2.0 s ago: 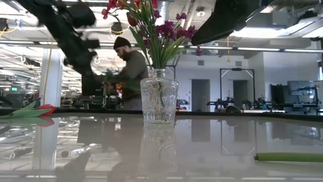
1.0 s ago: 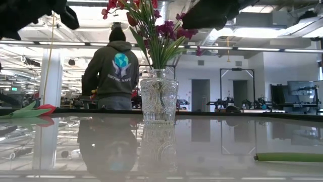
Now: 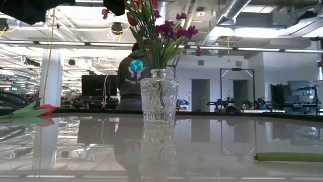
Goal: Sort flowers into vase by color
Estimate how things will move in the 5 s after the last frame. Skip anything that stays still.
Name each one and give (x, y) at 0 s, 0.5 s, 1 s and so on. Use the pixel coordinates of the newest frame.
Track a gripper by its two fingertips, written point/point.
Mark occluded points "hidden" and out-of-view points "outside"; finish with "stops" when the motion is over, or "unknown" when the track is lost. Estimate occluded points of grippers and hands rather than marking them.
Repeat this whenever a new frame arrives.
red flower sprig with thin green leaves: hidden hidden (147, 8) (169, 12) (171, 29) (171, 38) (174, 43) stops
robot's left gripper: outside outside outside (93, 7)/outside (89, 25)/(77, 16) (89, 25)/(78, 17) (88, 28)/(77, 19) (82, 35)/(70, 26) (79, 39)/(67, 30) (54, 78)/(51, 73) (18, 109)/(19, 111)
robot's right gripper: outside outside outside outside (163, 30)/(164, 31) (165, 40)/(165, 42) (166, 43)/(166, 53) (217, 69)/(213, 80) (305, 54)/(294, 63) outside outside

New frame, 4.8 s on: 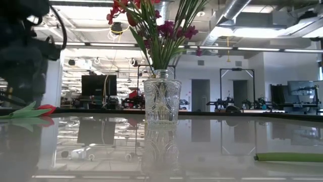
red tulip with broad green leaves: (24, 112) (24, 112) (24, 112) (24, 112) (24, 112) (24, 112) (24, 112) (33, 112) (51, 88) (70, 58) (90, 28)
robot's left gripper: (29, 101)/(29, 101) (14, 113)/(15, 116) outside outside (5, 116)/(4, 119) (23, 109)/(24, 109) (6, 112)/(6, 114) outside (14, 119)/(14, 119) (82, 71)/(82, 71) (94, 27)/(94, 27)

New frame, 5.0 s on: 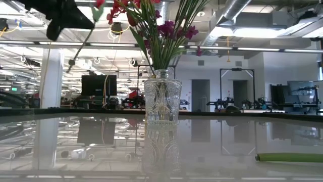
red tulip with broad green leaves: (90, 28) hidden hidden hidden hidden (153, 29) (155, 33) (158, 42) (158, 48) stops
robot's left gripper: (94, 27)/(94, 27) outside outside outside outside outside outside (163, 37)/(163, 37) (158, 59)/(159, 57) (127, 55)/(122, 51) (104, 48)/(92, 41)
robot's right gripper: outside outside/(307, 25) (303, 18)/(281, 39) (305, 17)/(281, 38) (306, 18)/(281, 38) (306, 17)/(281, 37) (306, 17)/(281, 38) outside/(310, 29) outside outside outside

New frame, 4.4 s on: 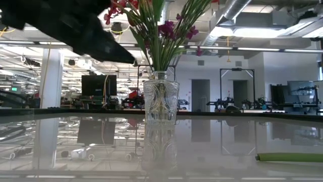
robot's left gripper: (136, 60)/(134, 58) (106, 44)/(95, 36) (102, 60)/(89, 54) (104, 59)/(92, 52) (104, 59)/(93, 52) (97, 53)/(84, 44) outside outside outside outside outside
robot's right gripper: outside outside outside (316, 31)/(316, 31) (253, 61)/(253, 61) (258, 56)/(258, 56) outside outside outside outside outside

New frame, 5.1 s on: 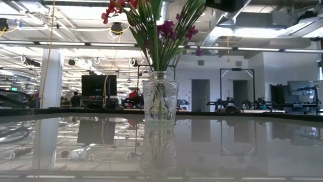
flower with thick green stem: hidden hidden hidden hidden (48, 16) (44, 21) (56, 19) (63, 17) (60, 17) hidden hidden

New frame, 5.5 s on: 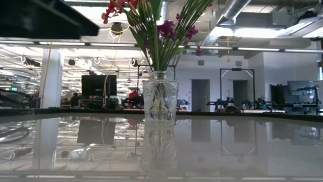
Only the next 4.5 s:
robot's left gripper: (99, 24)/(84, 27) (78, 25)/(60, 12) (86, 37)/(67, 29) (84, 31)/(62, 17) (84, 25)/(62, 9) (84, 24)/(63, 8) (87, 25)/(66, 9) (87, 25)/(66, 8) (86, 25)/(64, 6) (99, 29)/(84, 12)
robot's right gripper: outside outside outside outside outside outside outside outside outside (186, 3)/(186, 3)

